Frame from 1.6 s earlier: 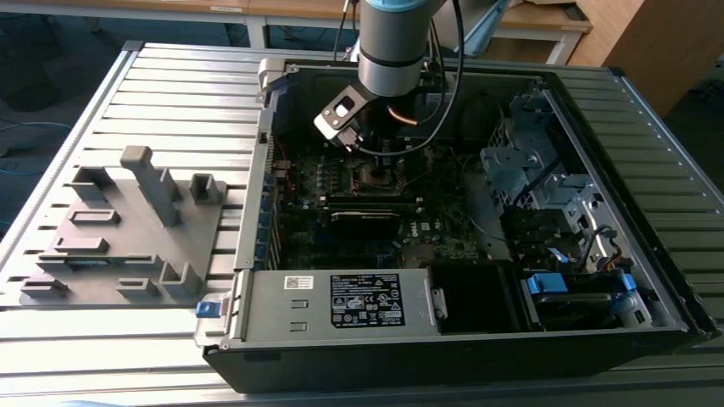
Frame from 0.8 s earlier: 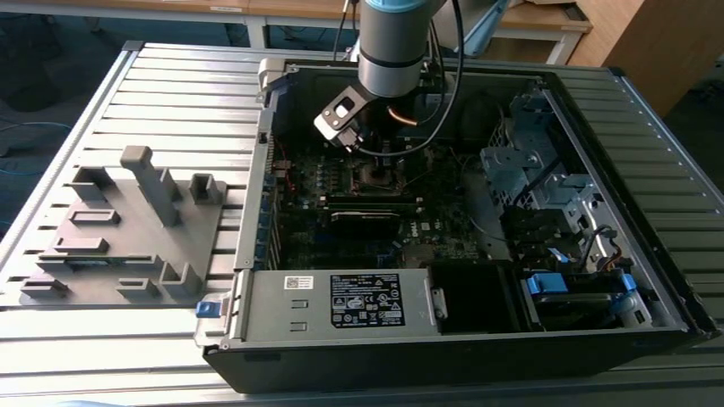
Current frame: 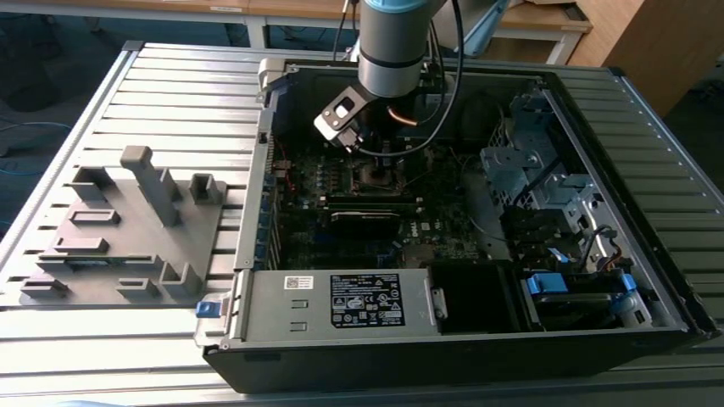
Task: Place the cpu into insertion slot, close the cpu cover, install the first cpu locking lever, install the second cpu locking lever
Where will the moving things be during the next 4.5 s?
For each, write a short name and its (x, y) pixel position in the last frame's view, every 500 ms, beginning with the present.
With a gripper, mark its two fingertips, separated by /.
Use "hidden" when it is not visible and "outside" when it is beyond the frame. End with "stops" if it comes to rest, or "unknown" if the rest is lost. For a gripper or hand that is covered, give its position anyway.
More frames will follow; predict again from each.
gripper: (381, 176)/(380, 176) (381, 176)/(381, 176) (381, 174)/(381, 174) (381, 173)/(381, 172) (381, 172)/(381, 172) (381, 172)/(381, 172) (381, 174)/(380, 171) (382, 179)/(380, 165) (383, 182)/(379, 160) (383, 184)/(379, 158)

